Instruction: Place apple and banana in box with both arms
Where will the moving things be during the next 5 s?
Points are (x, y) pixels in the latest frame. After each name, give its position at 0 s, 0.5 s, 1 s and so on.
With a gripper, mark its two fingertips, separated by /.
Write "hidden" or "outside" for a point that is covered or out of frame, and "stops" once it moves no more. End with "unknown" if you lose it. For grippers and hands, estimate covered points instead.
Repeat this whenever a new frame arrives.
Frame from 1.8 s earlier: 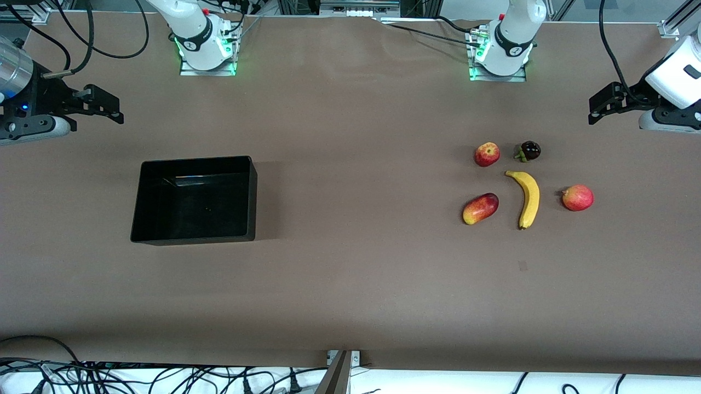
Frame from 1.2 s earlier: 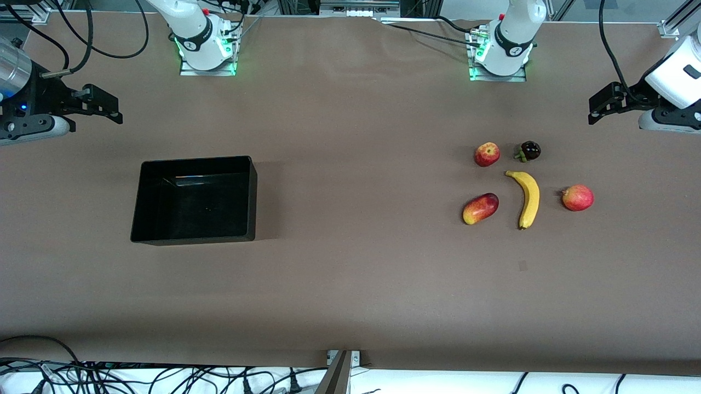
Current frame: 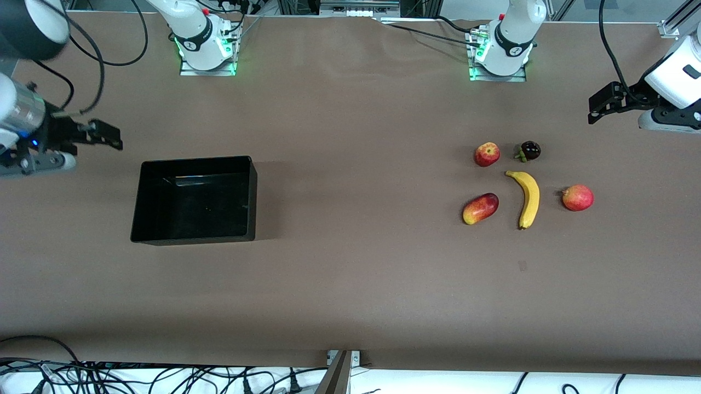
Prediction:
black box: (195, 200) (195, 200) (195, 200) (195, 200) (192, 204) (263, 204) (361, 190) (394, 190) (404, 185) (409, 181) (409, 181)
robot's left gripper: (589, 125)/(635, 129) (589, 124)/(635, 128) (589, 124)/(635, 128) (589, 124)/(635, 128) (588, 124)/(634, 128) (588, 124)/(634, 128) (588, 124)/(634, 128) (588, 124)/(634, 128) (586, 122)/(632, 126) (550, 135)/(587, 138) (503, 164)/(533, 160)
robot's right gripper: (78, 152)/(119, 147) (107, 196)/(140, 195) (119, 200)/(149, 200) (133, 195)/(148, 195) (138, 197)/(140, 197) (190, 205)/(192, 205) (301, 185)/(303, 184) (338, 179)/(340, 179) (348, 176)/(350, 175) (347, 180)/(358, 180) (277, 202)/(311, 204)

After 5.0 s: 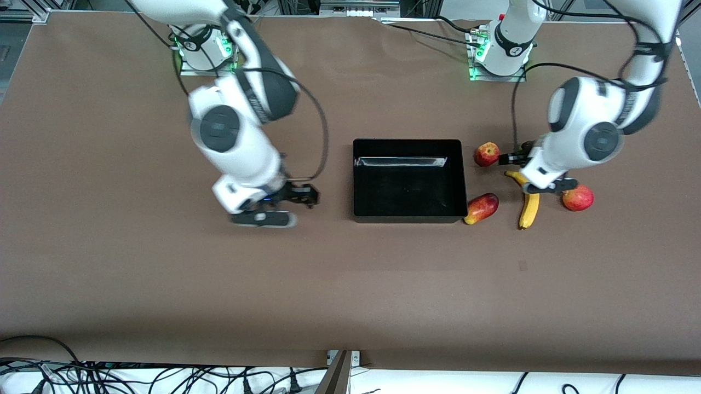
red apple: (487, 154) (487, 153) (487, 152) (497, 151) (455, 157) (432, 163) stops
robot's left gripper: (502, 164)/(532, 160) (479, 164)/(506, 160) (476, 163)/(494, 160) (488, 164)/(509, 162) (440, 171)/(461, 168) (420, 177)/(439, 172) (417, 173)/(435, 168) (417, 175)/(438, 169) (454, 178)/(486, 166) (529, 202)/(561, 203) (515, 201)/(539, 207)
robot's right gripper: (274, 203)/(309, 205) (184, 172)/(224, 173) (106, 147)/(146, 144) (97, 148)/(140, 145) (86, 146)/(131, 144) stops

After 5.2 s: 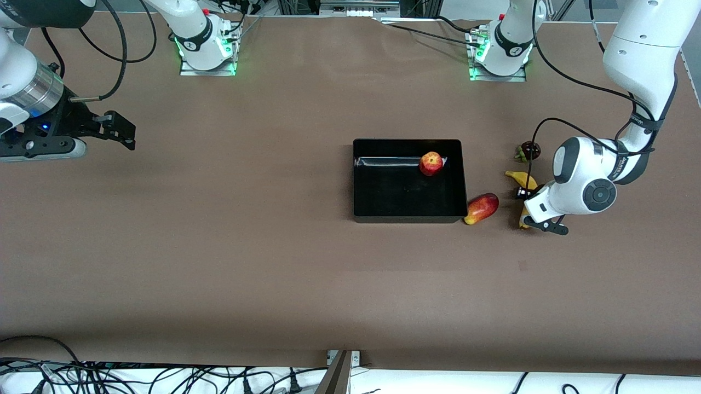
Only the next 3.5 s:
yellow banana: (528, 198) (540, 193) (462, 176) (409, 179) (394, 182) stops
robot's left gripper: (515, 199)/(533, 203) (533, 198)/(543, 202) (460, 184)/(471, 187) (400, 178)/(410, 180) (388, 185)/(402, 185) (437, 189)/(471, 186) (551, 163)/(593, 165) (596, 133)/(643, 133)

